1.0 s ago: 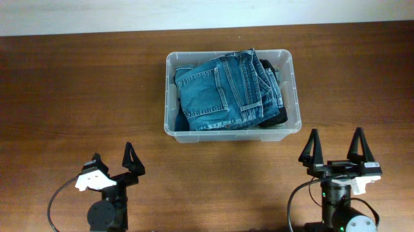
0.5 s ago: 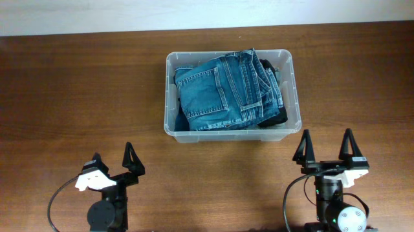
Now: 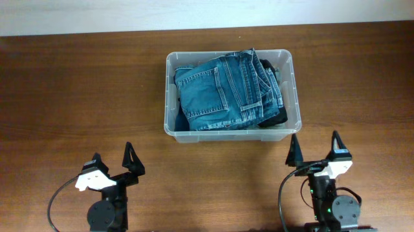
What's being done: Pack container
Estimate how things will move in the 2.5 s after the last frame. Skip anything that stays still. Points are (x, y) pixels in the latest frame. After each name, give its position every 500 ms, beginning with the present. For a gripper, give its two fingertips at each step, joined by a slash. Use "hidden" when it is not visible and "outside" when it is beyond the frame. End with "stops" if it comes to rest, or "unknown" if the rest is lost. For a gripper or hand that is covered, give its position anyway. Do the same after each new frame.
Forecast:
robot's right gripper: (294, 136)/(329, 134) (290, 141)/(323, 139) stops

